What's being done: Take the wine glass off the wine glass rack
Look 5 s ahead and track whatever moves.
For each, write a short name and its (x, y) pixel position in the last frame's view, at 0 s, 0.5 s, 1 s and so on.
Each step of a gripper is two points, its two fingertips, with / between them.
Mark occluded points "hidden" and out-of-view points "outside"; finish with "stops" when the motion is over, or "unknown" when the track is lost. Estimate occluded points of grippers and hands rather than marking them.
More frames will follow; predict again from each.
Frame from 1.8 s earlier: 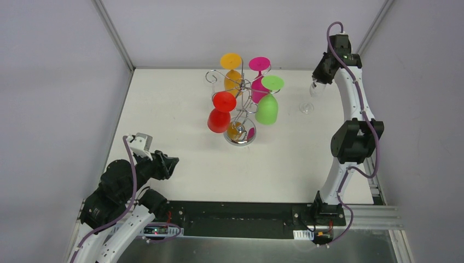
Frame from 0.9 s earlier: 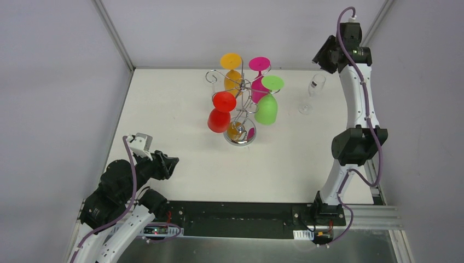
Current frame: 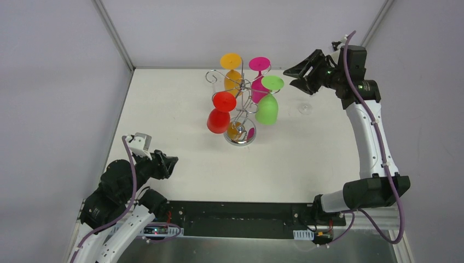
robot's right gripper: (285, 73)/(291, 82) (280, 74)/(284, 81) (278, 75)/(280, 80) (276, 78)/(277, 80) (277, 80)/(277, 80) (279, 78)/(279, 78) (283, 82)/(283, 82) (281, 84)/(281, 84) (274, 83)/(274, 83) (273, 80)/(273, 80) (276, 75)/(276, 75)

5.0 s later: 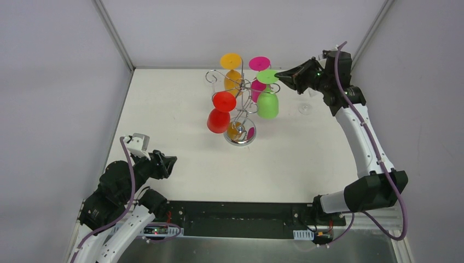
green wine glass: (268, 96) (280, 93) (289, 102) (278, 125) (267, 148) (253, 158) (235, 158) (218, 159) (206, 160) (203, 157) (206, 156)
robot's left gripper: (164, 154)/(176, 156) (164, 154)/(176, 156) (163, 153)/(178, 157) (169, 156)/(187, 159) (182, 164)/(195, 164) (192, 173)/(203, 169) (201, 176)/(209, 169) (205, 177)/(212, 169) (207, 176)/(213, 169) (210, 173)/(211, 172) (211, 173)/(211, 173)
robot's right gripper: (277, 75)/(277, 75) (291, 73)/(291, 73) (301, 85)/(301, 85) (293, 113)/(293, 113) (268, 143)/(268, 143) (256, 158)/(256, 158) (230, 168)/(230, 168) (216, 176)/(216, 176) (205, 180)/(205, 180) (203, 178)/(203, 178) (204, 180)/(204, 175)

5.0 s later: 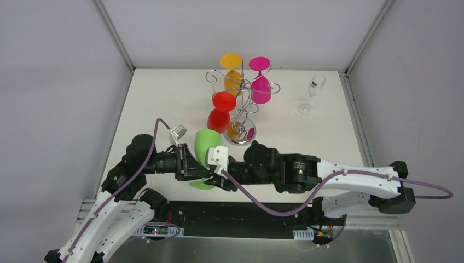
green wine glass: (207, 155) (208, 166) (208, 173) (207, 176) (205, 179) (205, 180) (206, 182) (221, 181) (254, 162) (287, 142) (317, 128)
robot's left gripper: (211, 174)/(211, 173) (210, 184)/(210, 183) (204, 193)/(204, 193) (202, 196)/(202, 197) (200, 199)/(200, 200) (200, 200)/(199, 201) (200, 199)/(199, 202) (204, 192)/(203, 197) (206, 182)/(209, 186) (196, 169)/(204, 172) (184, 162)/(194, 166)
robot's right gripper: (204, 180)/(205, 175) (222, 157)/(227, 147) (232, 142)/(239, 137) (223, 154)/(228, 151) (216, 163)/(218, 161) (216, 166)/(216, 166) (216, 168)/(216, 168) (232, 174)/(232, 174) (261, 157)/(261, 157) (289, 131)/(289, 131) (316, 116)/(316, 116)

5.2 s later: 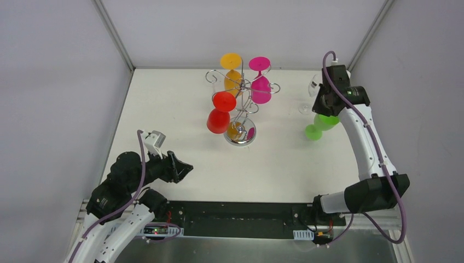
green wine glass: (323, 124) (322, 120) (322, 117) stops
robot's left gripper: (182, 162)/(192, 166) (181, 161)/(191, 165) (181, 160)/(191, 164) (180, 160)/(190, 164) (180, 160)/(190, 163) (179, 159)/(190, 163) (175, 152)/(187, 154) (179, 133)/(191, 131) (198, 119)/(208, 112) (209, 111)/(216, 102) (216, 106)/(220, 99)
robot's right gripper: (319, 112)/(319, 112) (321, 106)/(321, 106) (318, 103)/(318, 103) (317, 104)/(317, 104) (314, 101)/(319, 103) (316, 95)/(324, 99) (308, 92)/(320, 99) (303, 97)/(314, 104) (303, 100)/(314, 108) stops

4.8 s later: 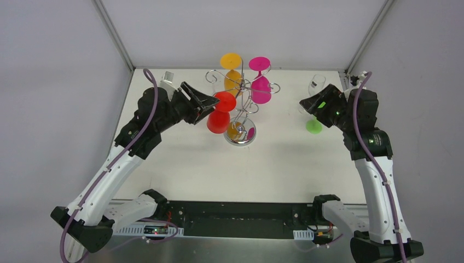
red wine glass: (221, 113) (221, 113) (221, 113) (221, 114) (220, 115) (222, 113) (221, 113) (221, 109) (219, 107) (212, 104) (213, 102)
robot's left gripper: (214, 107)/(219, 100) (218, 105)/(221, 100) (220, 105)/(222, 102) (219, 107)/(222, 102) (219, 107)/(221, 102) (220, 107)/(223, 103) (222, 106)/(222, 105) (222, 103)/(223, 103) (220, 102)/(220, 102) (211, 100)/(211, 100) (212, 97)/(212, 97)

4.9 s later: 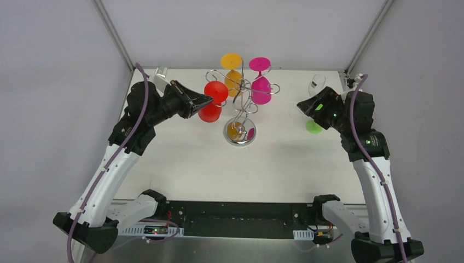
red wine glass: (212, 102) (217, 102) (220, 102) (225, 102) (228, 105) (228, 111) (227, 121) (226, 132) (225, 136) (224, 141) (224, 144)
robot's left gripper: (212, 97)/(212, 97) (216, 94)/(217, 94) (219, 92)/(219, 92) (224, 92)/(224, 91) (227, 95)/(227, 95) (225, 102)/(225, 102) (224, 113)/(224, 113) (220, 131)/(220, 131) (216, 143)/(216, 143) (211, 152)/(211, 152) (217, 159)/(217, 160)
robot's right gripper: (299, 104)/(310, 112) (299, 105)/(309, 113) (298, 106)/(309, 114) (297, 106)/(309, 114) (296, 106)/(308, 115) (294, 107)/(305, 116) (287, 109)/(297, 119) (282, 121)/(287, 131) (258, 138)/(264, 147) (242, 137)/(249, 148) (232, 137)/(238, 148)

